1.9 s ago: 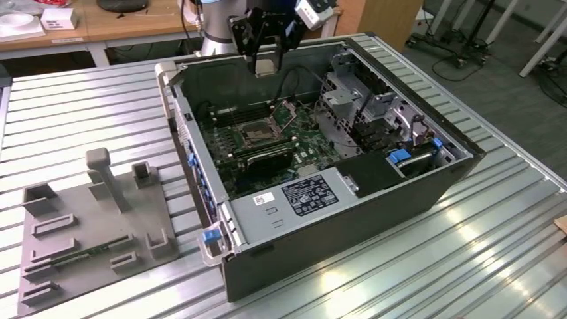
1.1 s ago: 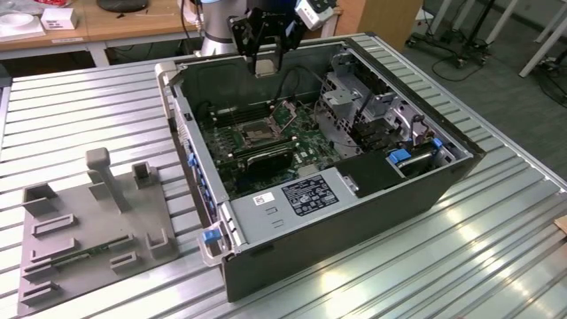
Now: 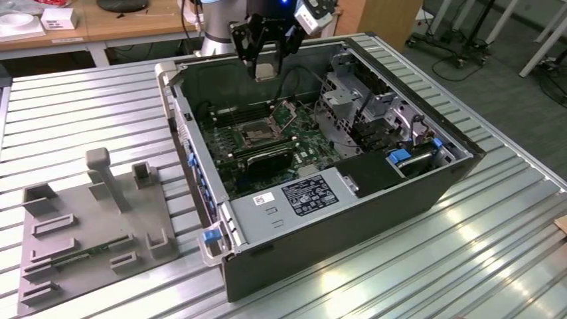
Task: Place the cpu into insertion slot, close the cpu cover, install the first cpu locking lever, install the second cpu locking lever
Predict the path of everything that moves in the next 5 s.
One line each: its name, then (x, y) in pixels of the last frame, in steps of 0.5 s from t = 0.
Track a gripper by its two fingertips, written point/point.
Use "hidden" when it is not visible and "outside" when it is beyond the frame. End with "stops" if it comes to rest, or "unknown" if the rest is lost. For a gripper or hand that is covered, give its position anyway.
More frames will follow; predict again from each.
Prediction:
silver square CPU: (265, 72) (265, 75) (265, 78) (265, 79) (265, 80) stops

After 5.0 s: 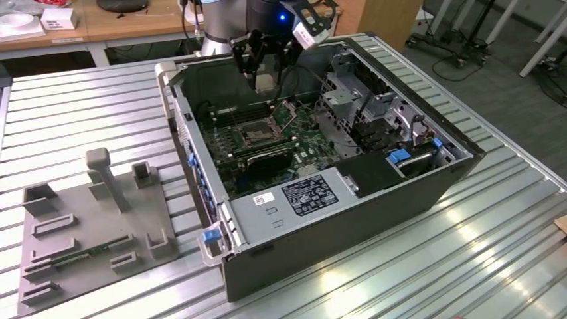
silver square CPU: (265, 83) (265, 85) (265, 86) (265, 88) (265, 88) (264, 90) (264, 93) (264, 95) stops
gripper: (275, 86)/(254, 90) (275, 86)/(254, 91) (274, 89)/(254, 93) (274, 90)/(254, 94) (274, 90)/(254, 95) (274, 92)/(254, 97) (274, 95)/(254, 100) (274, 97)/(254, 101) stops

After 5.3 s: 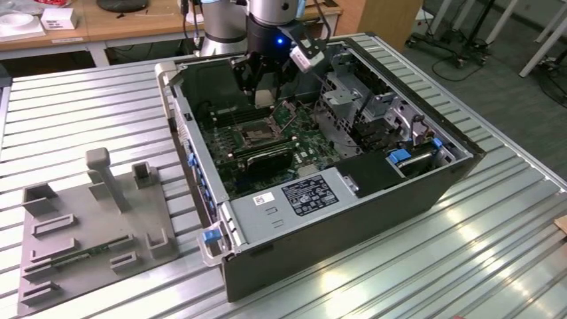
silver square CPU: (264, 98) (263, 99) (262, 101) (262, 102) (261, 104) (261, 105) (261, 106) stops

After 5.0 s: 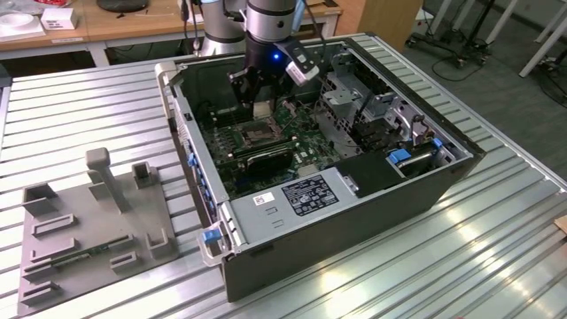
silver square CPU: (261, 110) (261, 112) (261, 114) (261, 117) (261, 119) stops
gripper: (272, 111)/(253, 116) (272, 114)/(253, 118) (272, 116)/(253, 121) (271, 118)/(252, 123) (271, 120)/(252, 125) (271, 121)/(252, 126) (271, 121)/(252, 126) (271, 122)/(252, 125) stops

